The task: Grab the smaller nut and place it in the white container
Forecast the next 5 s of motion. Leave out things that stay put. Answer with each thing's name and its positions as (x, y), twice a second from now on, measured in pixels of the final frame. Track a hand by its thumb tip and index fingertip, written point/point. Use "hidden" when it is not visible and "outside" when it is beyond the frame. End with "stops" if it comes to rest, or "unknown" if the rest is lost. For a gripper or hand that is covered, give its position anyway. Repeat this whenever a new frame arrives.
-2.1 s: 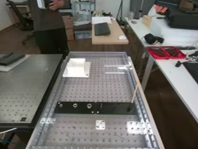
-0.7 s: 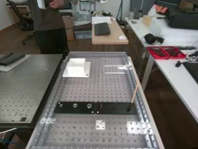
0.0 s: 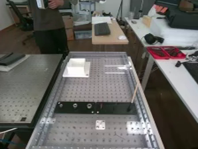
white and grey robot hand: outside outside outside outside outside (74, 13)/(96, 1) (70, 22)/(94, 7) (61, 41)/(87, 29) (52, 62)/(76, 54) (50, 77)/(67, 70) (51, 84)/(65, 79)
human hand, black glove on the left: outside outside outside outside outside outside outside outside (39, 10)/(44, 8) (40, 17)/(46, 15) (41, 22)/(47, 20)
human hand, bare on the right: (52, 0)/(49, 3) (51, 0)/(48, 3) (51, 0)/(47, 3) (51, 0)/(47, 3) (50, 1)/(48, 4) (55, 8)/(53, 12) outside outside (57, 31)/(56, 36) (53, 35)/(54, 40) (53, 35)/(54, 41)

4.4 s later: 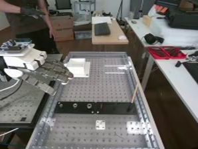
white and grey robot hand: (49, 76)/(67, 69) (51, 83)/(65, 77) (52, 90)/(64, 85) (54, 95)/(63, 91) (56, 99)/(63, 96) (57, 103)/(63, 101) (58, 105)/(63, 104) stops
human hand, black glove on the left: (39, 16)/(45, 14) (41, 21)/(47, 19) (42, 26)/(48, 23) (43, 29)/(49, 27) (43, 31)/(50, 29) (44, 33)/(50, 31) (44, 34)/(50, 32) stops

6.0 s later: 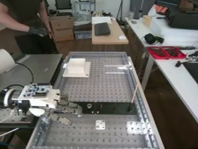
white and grey robot hand: (59, 106)/(64, 105) (62, 102)/(66, 100) (64, 96)/(69, 94) (61, 100)/(67, 99) (58, 104)/(64, 102) (58, 106)/(64, 104) (58, 106)/(64, 105) stops
human hand, black glove on the left: (45, 34)/(51, 33) (46, 32)/(52, 30) (47, 29)/(52, 28) (45, 31)/(50, 29) (44, 33)/(49, 32) (44, 34)/(50, 33) (44, 34)/(50, 33) stops

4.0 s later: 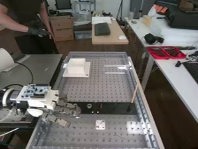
white and grey robot hand: (58, 106)/(63, 105) (59, 106)/(63, 105) (59, 106)/(63, 106) (59, 107)/(63, 106) (59, 107)/(63, 106) (59, 106)/(63, 105) (61, 102)/(65, 101) (64, 89)/(68, 88) (69, 71)/(73, 70) (74, 61)/(78, 60) (77, 59)/(82, 57)
human hand, black glove on the left: (45, 35)/(50, 34) (45, 35)/(50, 34) (45, 35)/(51, 34) (46, 35)/(51, 34) (46, 35)/(51, 34) (46, 35)/(51, 34) (46, 31)/(51, 30) (48, 24)/(53, 23) (53, 18)/(58, 17) (58, 17)/(63, 15) (59, 16)/(65, 14)

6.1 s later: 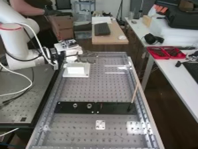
white and grey robot hand: (80, 61)/(91, 57) (82, 47)/(98, 39) (86, 32)/(110, 16) (90, 29)/(116, 15) (90, 31)/(117, 17) (90, 31)/(116, 17) (89, 31)/(115, 17) (87, 31)/(113, 17) (85, 32)/(110, 18) (82, 29)/(107, 15) (80, 30)/(105, 16)
human hand, black glove on the left: (56, 15)/(63, 13) (51, 4)/(59, 1) outside outside outside outside outside outside outside outside outside
human hand, bare on the right: (60, 34)/(60, 40) (84, 29)/(90, 28) outside outside outside outside outside outside (69, 35)/(67, 40) (67, 35)/(66, 40) (67, 35)/(65, 40)

